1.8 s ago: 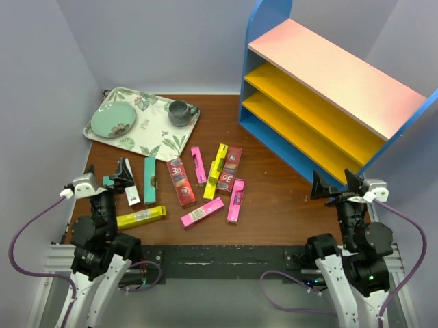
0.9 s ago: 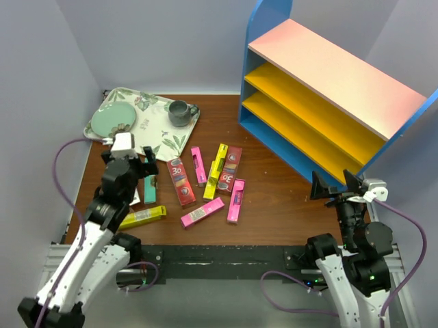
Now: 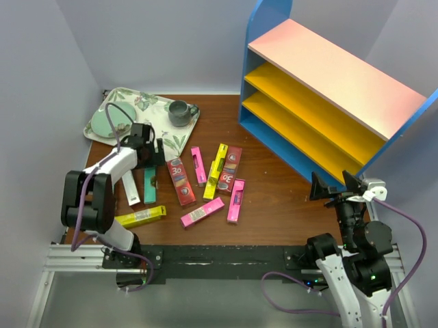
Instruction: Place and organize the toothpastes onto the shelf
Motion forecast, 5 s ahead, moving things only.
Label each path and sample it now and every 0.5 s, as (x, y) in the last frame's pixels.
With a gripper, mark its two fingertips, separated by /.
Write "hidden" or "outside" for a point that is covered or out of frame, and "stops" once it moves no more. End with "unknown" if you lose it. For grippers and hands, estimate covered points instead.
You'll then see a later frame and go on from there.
teal and silver toothpaste box: (150, 180) (152, 180) (163, 164) (189, 173) (202, 174) (203, 174) (205, 175) (223, 177) (263, 175) (288, 172) hidden
robot's left gripper: (142, 166)/(162, 164) (149, 169)/(158, 168) (156, 147)/(165, 145) (179, 156)/(183, 151) (194, 160)/(197, 155) (194, 160)/(196, 154) (196, 161)/(197, 155) (189, 160)/(198, 149) (145, 134)/(169, 128) (132, 149)/(159, 146) (128, 150)/(155, 146)
robot's right gripper: (314, 170)/(343, 169) (315, 170)/(344, 169) (295, 166)/(321, 161) (258, 173)/(276, 168) (213, 199)/(232, 185) (201, 200)/(221, 187) (205, 193)/(215, 187) (219, 194)/(230, 189) (261, 194)/(273, 194) (285, 185)/(296, 189) (295, 178)/(304, 185)

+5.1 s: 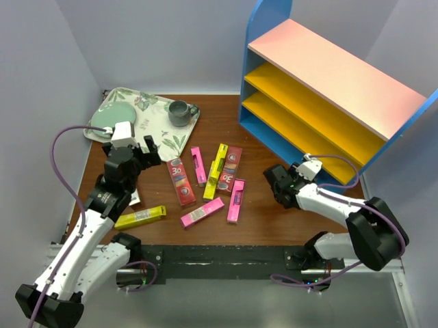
robot's right gripper: (296, 177)/(305, 184) (299, 175)/(308, 183) (288, 170)/(308, 182) (278, 178)/(300, 186) (265, 187)/(287, 185) (271, 184)/(294, 180) (277, 181)/(300, 177) (273, 182)/(297, 181) (277, 188)/(301, 188) (275, 185)/(298, 182) (278, 178)/(302, 179)

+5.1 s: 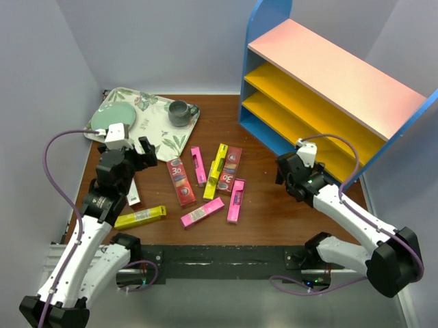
teal and silver toothpaste box: hidden hidden hidden hidden hidden hidden hidden (108, 200) (108, 200) (109, 200) (122, 198)
wide yellow toothpaste box: (140, 217) (140, 217) (140, 217) (140, 217) (140, 217) (140, 217) (140, 217) (140, 217) (140, 217) (140, 217) (168, 213)
robot's left gripper: (127, 150)/(153, 146) (126, 149)/(152, 145) (126, 149)/(152, 145) (126, 149)/(153, 145) (127, 149)/(153, 146) (128, 151)/(154, 147) (101, 164)/(124, 152) (86, 186)/(105, 170) (97, 189)/(115, 175) (102, 192)/(118, 179) (109, 188)/(117, 181)
robot's right gripper: (286, 176)/(311, 181) (296, 182)/(316, 196) (296, 175)/(314, 191) (292, 170)/(310, 185) (293, 168)/(311, 184) (286, 172)/(309, 181) (271, 175)/(294, 179) (267, 178)/(290, 180) (266, 179)/(289, 180) stops

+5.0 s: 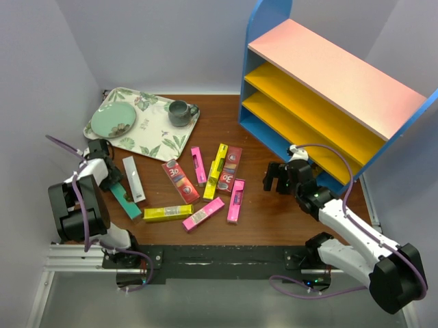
teal and silver toothpaste box: (122, 197) (119, 191) (130, 169) (164, 168) (186, 170) (193, 169) (195, 170) (212, 172) (253, 163) (270, 157) hidden
robot's left gripper: (109, 188)/(117, 182) (99, 177)/(108, 169) (103, 147)/(111, 140) (152, 143)/(157, 138) (179, 143)/(182, 139) (185, 144)/(188, 139) (185, 145)/(188, 140) (164, 138)/(180, 129) (117, 135)/(144, 128) (118, 149)/(145, 142) (119, 149)/(146, 142)
robot's right gripper: (264, 181)/(286, 182) (259, 181)/(281, 181) (255, 182)/(275, 180) (231, 194)/(248, 186) (200, 201)/(220, 188) (191, 197)/(210, 185) (197, 194)/(208, 187) (215, 198)/(227, 192) (253, 186)/(266, 186) (260, 170)/(271, 172) (263, 155)/(272, 159)

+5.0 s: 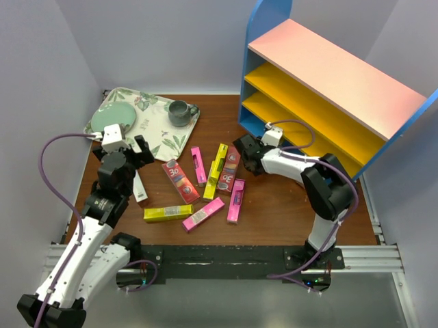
robot's right gripper: (263, 154)/(273, 159) (267, 153)/(276, 159) (262, 151)/(279, 160) (258, 157)/(279, 166) (243, 164)/(265, 164) (240, 166)/(261, 162) (242, 158)/(262, 153) (245, 154)/(266, 149) (249, 156)/(270, 152) stops

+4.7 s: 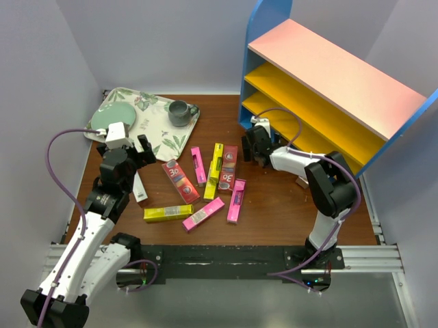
red toothpaste box with silver side: (135, 180) (135, 180) (135, 180) (135, 180) (135, 180) (135, 180) (136, 180) (144, 167) (166, 161) (187, 160) (196, 159)
robot's left gripper: (123, 149)/(149, 144) (123, 148)/(149, 144) (128, 148)/(154, 145) (128, 148)/(154, 144) (132, 155)/(157, 151) (118, 172)/(141, 163) (130, 175)/(139, 172) (135, 159)/(140, 158) (157, 150)/(160, 148) (185, 151)/(187, 149) (192, 150)/(194, 149)
robot's right gripper: (252, 154)/(274, 152) (248, 154)/(270, 152) (235, 169)/(257, 166) (220, 185)/(243, 179) (219, 182)/(242, 177) (226, 185)/(249, 180) (226, 185)/(249, 181) (226, 183)/(248, 179) (218, 183)/(239, 176) (198, 196)/(217, 185) (189, 193)/(211, 182)

